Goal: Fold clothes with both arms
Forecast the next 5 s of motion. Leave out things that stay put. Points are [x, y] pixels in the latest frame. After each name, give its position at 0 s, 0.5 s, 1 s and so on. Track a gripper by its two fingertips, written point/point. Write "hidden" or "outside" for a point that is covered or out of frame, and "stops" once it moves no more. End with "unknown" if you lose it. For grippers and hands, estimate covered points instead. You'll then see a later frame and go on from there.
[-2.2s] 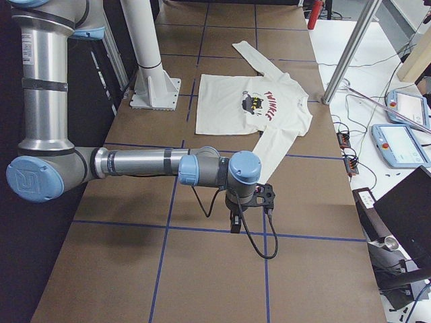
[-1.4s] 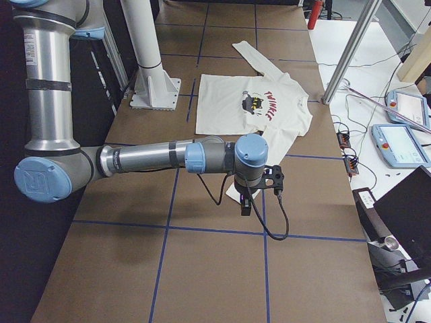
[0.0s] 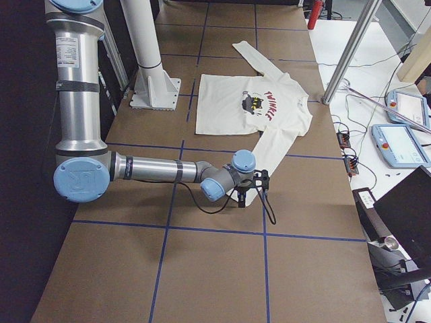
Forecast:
white long-sleeved shirt: [260, 112] [260, 112] [260, 112] [260, 112] [260, 112] [260, 111] [259, 109] [258, 107] [256, 101] stops
robot's right gripper: [241, 185]/[241, 203] [238, 188]/[238, 206] [237, 191]/[237, 210] [237, 193]/[236, 210] [237, 193]/[237, 205] [240, 193]/[240, 194] [247, 163]/[247, 163] [275, 108]/[275, 108] [276, 63]/[276, 64] [255, 58]/[255, 59] [249, 65]/[249, 65]

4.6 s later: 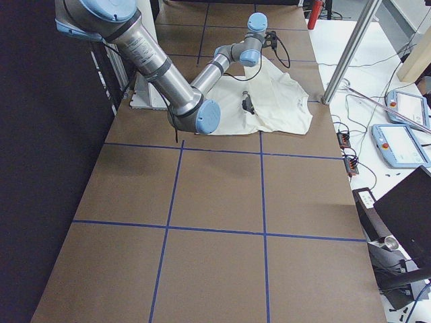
robot's left gripper: outside outside outside outside [252, 1]/[253, 6] [245, 22]/[248, 26] [236, 40]/[241, 46] [236, 42]/[240, 48] [236, 42]/[240, 47] [237, 43]/[240, 47] [238, 45]/[239, 46]
robot's right gripper: [253, 59]/[253, 59] [250, 66]/[250, 66] [242, 63]/[243, 66] [241, 58]/[242, 70] [256, 66]/[257, 77] [263, 90]/[266, 101] [260, 107]/[263, 120] stops

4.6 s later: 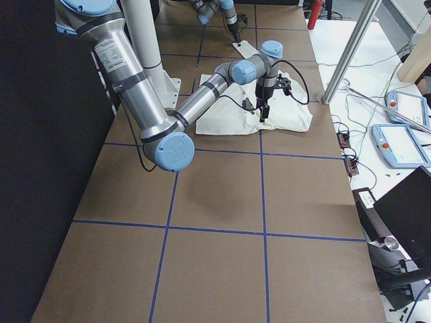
robot's left gripper: [237, 43]/[240, 47] [239, 45]/[239, 45] [241, 42]/[241, 42] [257, 40]/[258, 41] [266, 36]/[266, 36] [265, 49]/[265, 49] [265, 80]/[265, 80] [255, 110]/[255, 110] [245, 115]/[248, 118] [249, 107]/[252, 113] [248, 80]/[248, 87]
robot's right gripper: [258, 109]/[262, 122] [258, 109]/[261, 123] [255, 113]/[258, 127] [245, 126]/[247, 141] [240, 138]/[240, 154] [239, 140]/[238, 156] [240, 139]/[239, 155] [240, 140]/[239, 156] [241, 139]/[240, 155] [242, 130]/[242, 146] [234, 116]/[232, 131]

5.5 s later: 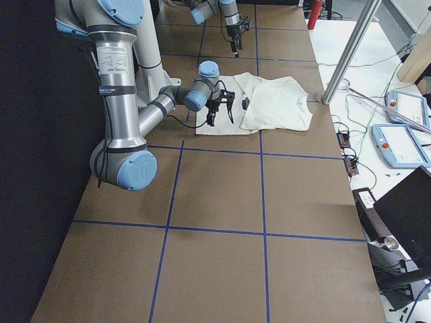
robot's left gripper: [241, 51]/[238, 58] [240, 46]/[237, 54] [240, 47]/[237, 54] [240, 47]/[237, 55] [240, 48]/[237, 56] [237, 51]/[235, 58] [217, 62]/[219, 68] [208, 69]/[210, 75] [203, 73]/[204, 78] stops
robot's right gripper: [217, 112]/[213, 126] [207, 120]/[203, 133] [205, 125]/[201, 138] [204, 129]/[201, 137] [202, 131]/[201, 133] [200, 128]/[200, 129] [201, 123]/[201, 124] stops

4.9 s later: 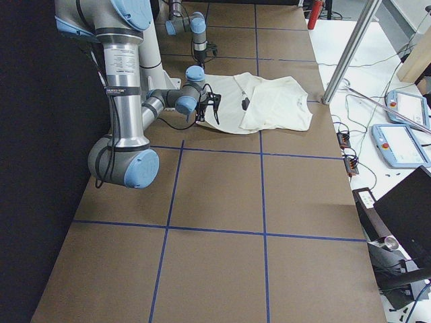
white long-sleeved shirt: [253, 104] [253, 104] [253, 104] [253, 104] [253, 103] [248, 102] [244, 101] [237, 99] [229, 98] [239, 97] [245, 96]
robot's left gripper: [202, 74]/[203, 77] [202, 75]/[203, 77] [202, 74]/[203, 77] [202, 75]/[203, 78] [202, 76]/[202, 77] [202, 74]/[202, 74] [199, 68]/[199, 68] [181, 54]/[181, 55] [180, 53]/[180, 54] [201, 46]/[201, 46] [234, 49]/[234, 49]
robot's right gripper: [203, 121]/[203, 121] [203, 121]/[203, 121] [203, 121]/[203, 121] [203, 121]/[203, 121] [204, 121]/[204, 122] [204, 121]/[204, 121] [196, 117]/[196, 117] [179, 108]/[179, 108] [182, 104]/[182, 105] [215, 103]/[215, 104] [251, 105]/[251, 105]

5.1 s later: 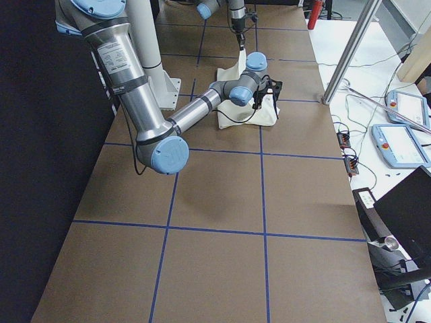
robot's left gripper: [242, 51]/[242, 51] [257, 60]/[257, 60] [260, 64]/[260, 64] [261, 65]/[261, 66] [261, 66]/[261, 66] [262, 67]/[262, 67] [261, 66]/[263, 68] [260, 61]/[264, 68] stops
robot's right gripper: [259, 107]/[259, 107] [274, 116]/[274, 117] [274, 118]/[274, 118] [271, 122]/[271, 123] [271, 125]/[271, 125] [271, 122]/[270, 122] [272, 115]/[269, 124] [257, 107]/[253, 121] [240, 118]/[236, 131] [234, 120]/[230, 133] [231, 125]/[230, 127]

